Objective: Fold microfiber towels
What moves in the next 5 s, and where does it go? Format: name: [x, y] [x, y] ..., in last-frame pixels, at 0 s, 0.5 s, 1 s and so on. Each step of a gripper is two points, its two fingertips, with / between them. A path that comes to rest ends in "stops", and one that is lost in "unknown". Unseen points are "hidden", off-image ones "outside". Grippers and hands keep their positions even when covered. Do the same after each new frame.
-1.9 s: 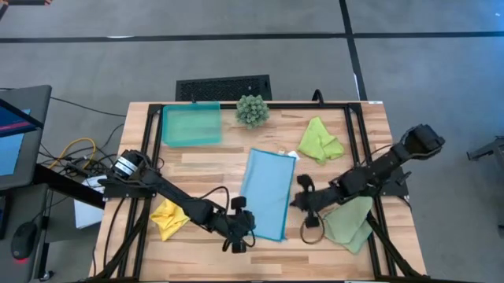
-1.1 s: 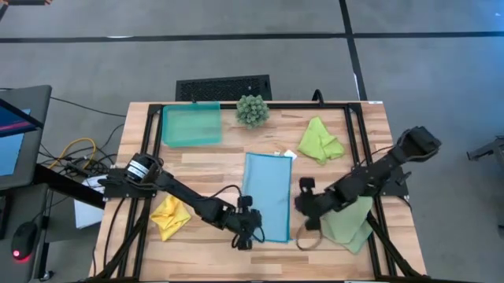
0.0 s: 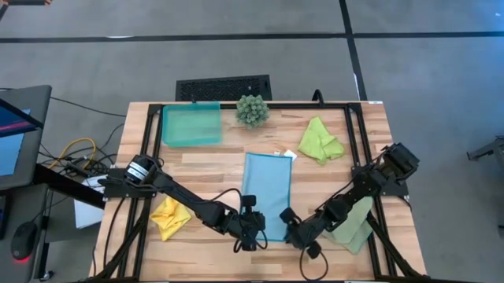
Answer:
blue microfiber towel: [266, 197] [267, 197] [268, 198] [268, 199] [269, 200] [271, 202] [273, 205] [274, 205] [280, 211] stops
robot's left gripper: [264, 222]/[264, 222] [264, 222]/[264, 222] [250, 224]/[250, 225] [248, 226]/[248, 227] [252, 232]/[252, 232] [253, 239]/[253, 239] [254, 243]/[254, 243] [256, 245]/[256, 246] [259, 246]/[259, 246] [279, 193]/[279, 194] [268, 172]/[268, 172]
robot's right gripper: [287, 241]/[284, 238] [290, 238]/[290, 237] [292, 235]/[291, 235] [294, 241]/[293, 240] [294, 241]/[293, 240] [298, 241]/[297, 240] [307, 250]/[303, 245] [292, 212]/[292, 207] [292, 203]/[292, 200] [294, 182]/[294, 179] [293, 190]/[293, 186]

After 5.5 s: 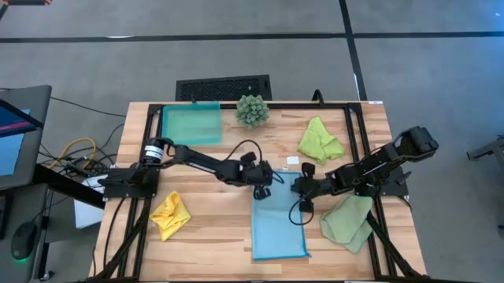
blue microfiber towel: [280, 215] [277, 209] [274, 206] [273, 205] [273, 205] [273, 205] [273, 205] [273, 206] [275, 211] [280, 221] [282, 223]
robot's left gripper: [264, 175]/[264, 175] [256, 162]/[256, 162] [265, 189]/[266, 189] [270, 218]/[270, 218] [269, 240]/[269, 240] [258, 244]/[256, 253] [257, 246]/[255, 252] [256, 251]/[256, 253] [257, 251]/[256, 253] [263, 274]/[262, 276] [265, 261]/[264, 266]
robot's right gripper: [291, 190]/[291, 186] [287, 180]/[288, 177] [292, 229]/[290, 223] [299, 253]/[293, 243] [298, 251]/[296, 245] [298, 248]/[298, 248] [300, 247]/[299, 245] [301, 254]/[297, 243] [299, 243]/[299, 242] [308, 270]/[308, 270] [298, 235]/[298, 234]

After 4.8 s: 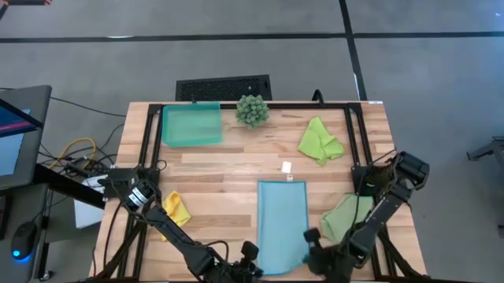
blue microfiber towel: [283, 227] [282, 217] [282, 214] [283, 213] [283, 213] [283, 213] [284, 213] [282, 207] [282, 202] [281, 199] [281, 195]
robot's left gripper: [264, 269]/[263, 271] [266, 252]/[264, 261] [258, 223]/[261, 231] [260, 218]/[263, 226] [260, 218]/[263, 226] [262, 224]/[262, 224] [264, 226]/[264, 226] [261, 198]/[261, 198] [257, 186]/[257, 187] [256, 180]/[256, 180] [256, 176]/[256, 176]
robot's right gripper: [301, 256]/[301, 256] [300, 223]/[300, 222] [304, 220]/[304, 220] [304, 221]/[304, 220] [305, 222]/[305, 221] [306, 222]/[306, 222] [308, 220]/[308, 220] [306, 197]/[307, 196] [304, 185]/[304, 184] [304, 177]/[304, 177] [304, 172]/[304, 172]

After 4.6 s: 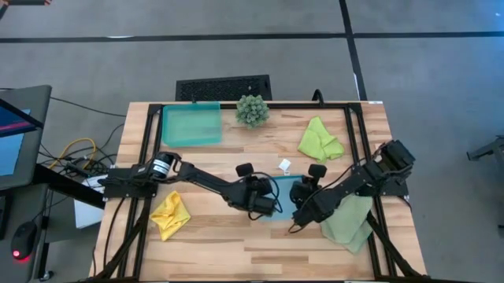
robot's left gripper: [256, 178]/[256, 178] [256, 174]/[256, 174] [250, 169]/[251, 172] [242, 169]/[244, 173] [244, 175]/[245, 176] [255, 176]/[255, 177] [261, 175]/[264, 185] [269, 171]/[273, 181] [271, 175]/[272, 178] [267, 186]/[267, 186] [273, 214]/[273, 214]
robot's right gripper: [303, 176]/[304, 176] [303, 172]/[303, 171] [302, 171]/[302, 171] [300, 171]/[300, 170] [300, 173]/[301, 173] [301, 183]/[301, 183] [304, 194]/[304, 193] [304, 194]/[304, 194] [305, 194]/[305, 193] [307, 187]/[307, 186] [311, 203]/[311, 203]

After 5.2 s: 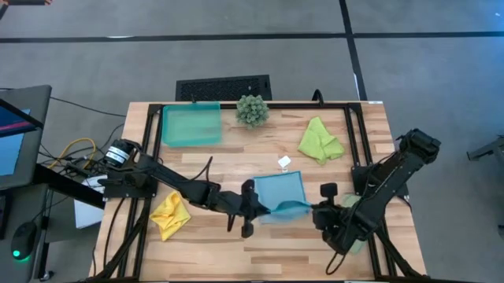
robot's left gripper: [271, 209]/[271, 209] [263, 185]/[264, 186] [263, 192]/[263, 192] [266, 226]/[266, 226] [262, 195]/[262, 196] [256, 186]/[256, 186] [259, 184]/[259, 185] [254, 180]/[256, 184] [262, 191]/[264, 197] [263, 195]/[264, 198] [267, 202]/[267, 202]
robot's right gripper: [312, 204]/[312, 204] [305, 178]/[305, 177] [305, 177]/[305, 177] [308, 211]/[308, 210] [307, 182]/[307, 182] [302, 174]/[303, 174] stops

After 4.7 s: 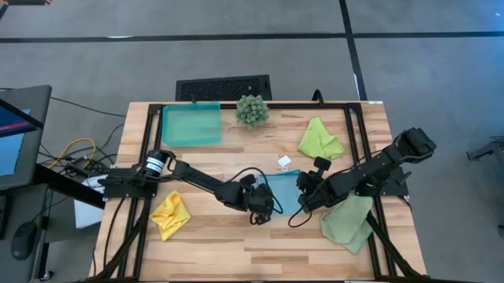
robot's left gripper: [264, 198]/[264, 198] [267, 206]/[267, 206] [252, 189]/[255, 195] [256, 179]/[259, 185] [260, 183]/[260, 184] [268, 183]/[269, 185] [264, 176]/[267, 187] [261, 177]/[264, 188] [252, 173]/[256, 183] [256, 172]/[258, 176] [259, 179]/[259, 179]

